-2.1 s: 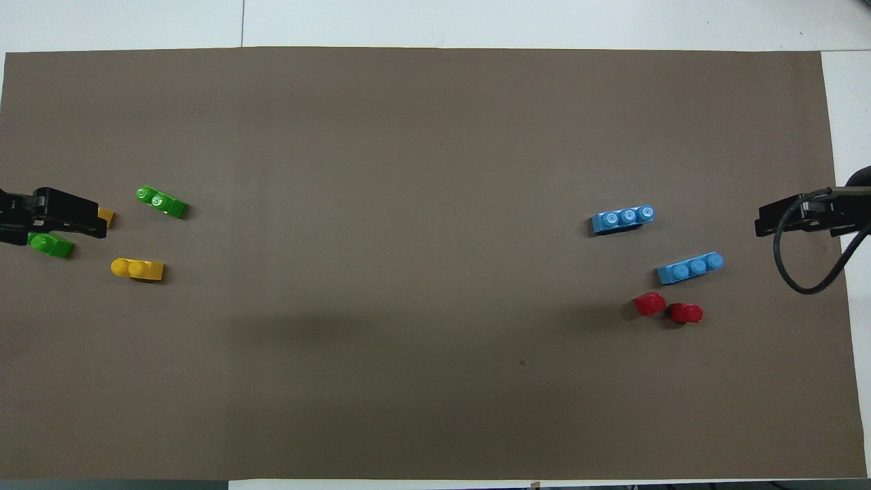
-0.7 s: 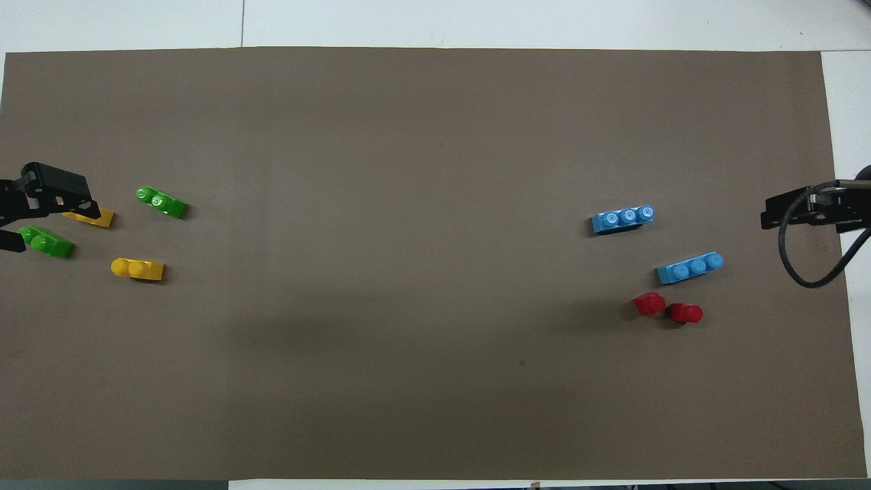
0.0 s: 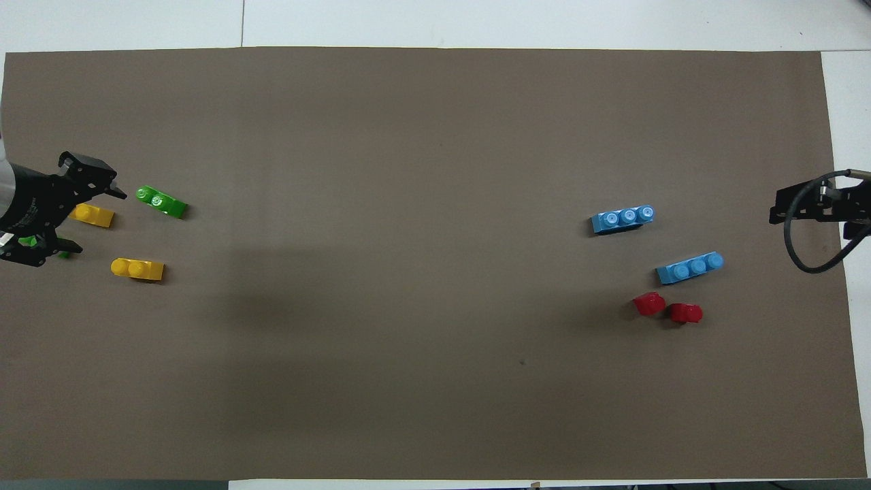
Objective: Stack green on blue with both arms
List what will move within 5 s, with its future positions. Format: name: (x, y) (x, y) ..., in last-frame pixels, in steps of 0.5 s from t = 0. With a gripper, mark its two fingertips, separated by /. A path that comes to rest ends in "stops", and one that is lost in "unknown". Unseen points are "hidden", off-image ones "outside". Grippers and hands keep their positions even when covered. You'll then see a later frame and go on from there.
green toy brick: (162, 203) (162, 203) (162, 203) (162, 203) (162, 203) (162, 203) (161, 204) (158, 204) (162, 196) (186, 206) (231, 216)
blue toy brick: (622, 219) (622, 219) (622, 219) (622, 219) (622, 219) (622, 219) (622, 219) (622, 220) (619, 221) (588, 217) (495, 219)
robot's left gripper: (115, 193)/(74, 243) (117, 182)/(89, 231) (132, 174)/(111, 221) (148, 172)/(130, 218) (157, 179)/(138, 223) (157, 180)/(140, 224) (157, 184)/(143, 221) (155, 193)/(149, 209) (157, 184)/(152, 201) (180, 195)/(175, 215) (230, 206)/(229, 227)
robot's right gripper: (846, 230)/(776, 216) (788, 243)/(747, 194) (715, 231)/(699, 175) (673, 230)/(658, 180) (660, 234)/(643, 187) (657, 231)/(639, 186) (652, 234)/(635, 189) (645, 236)/(631, 196) (630, 228)/(625, 211) (599, 221)/(593, 203) (499, 225)/(498, 205)

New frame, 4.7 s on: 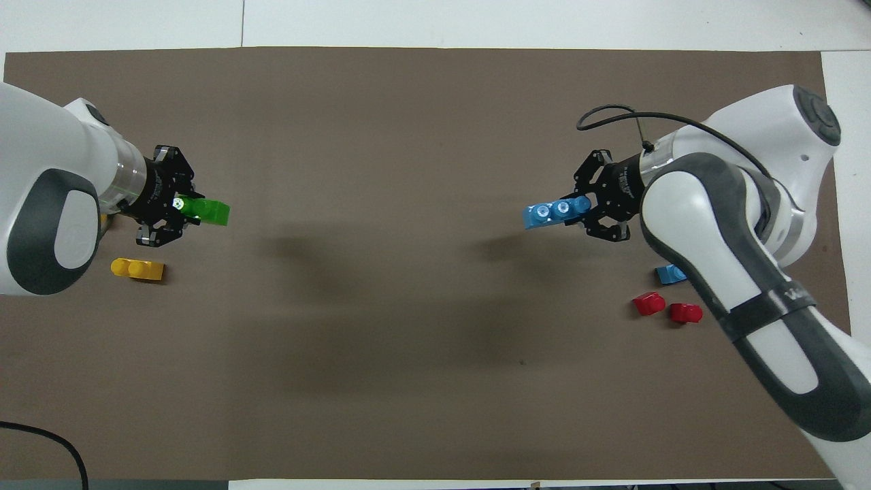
green toy brick: (201, 210) (247, 220) (306, 238) (333, 247) (360, 257) (386, 267) (389, 265) (391, 264) hidden hidden (395, 264)
blue toy brick: (557, 212) (461, 222) (428, 247) (421, 253) (415, 258) (408, 264) stops
robot's left gripper: (198, 198)/(194, 218) (239, 209)/(238, 230) (294, 227)/(296, 249) (339, 248)/(342, 269) (361, 256)/(364, 276) (378, 257)/(381, 276) (380, 255)/(383, 273) (389, 254)/(391, 272) (391, 253)/(392, 271) (390, 241)/(391, 279) (369, 222)/(368, 274)
robot's right gripper: (566, 221)/(561, 202) (471, 233)/(471, 213) (442, 256)/(442, 238) (428, 266)/(429, 248) (426, 267)/(426, 250) (419, 272)/(420, 255) (419, 273)/(419, 256) (419, 273)/(419, 256) (419, 274)/(420, 257) (423, 279)/(424, 256) (439, 290)/(441, 243)

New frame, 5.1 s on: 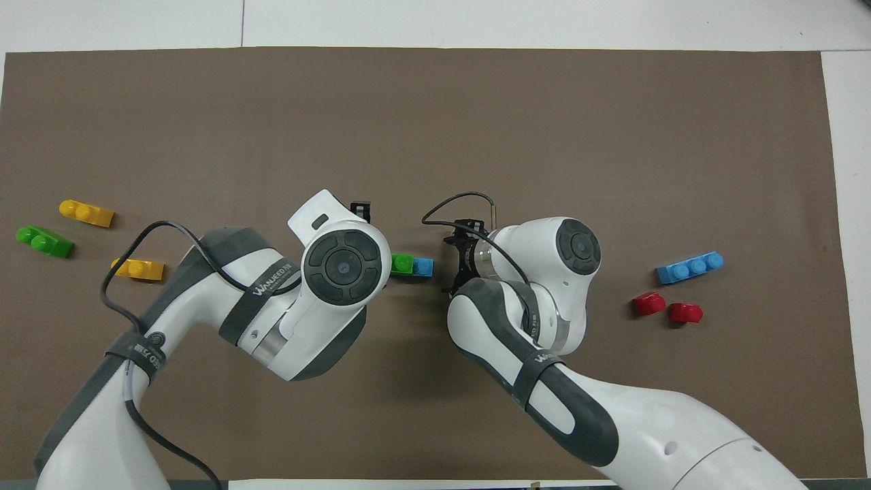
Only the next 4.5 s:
robot's left gripper: (361, 221)/(360, 273) (315, 204)/(308, 257) (250, 189)/(226, 237) (217, 197)/(172, 230) (200, 208)/(142, 224) (155, 212)/(89, 224) (113, 210)/(37, 222) (109, 203)/(35, 214) (107, 201)/(31, 209) (106, 198)/(31, 206)
robot's right gripper: (445, 288)/(447, 242) (547, 264)/(528, 217) (652, 246)/(607, 213) (664, 245)/(616, 216) (692, 238)/(639, 219) (729, 225)/(673, 215) (760, 206)/(699, 200) (820, 222)/(753, 212) (837, 230)/(768, 219) (852, 245)/(780, 233)

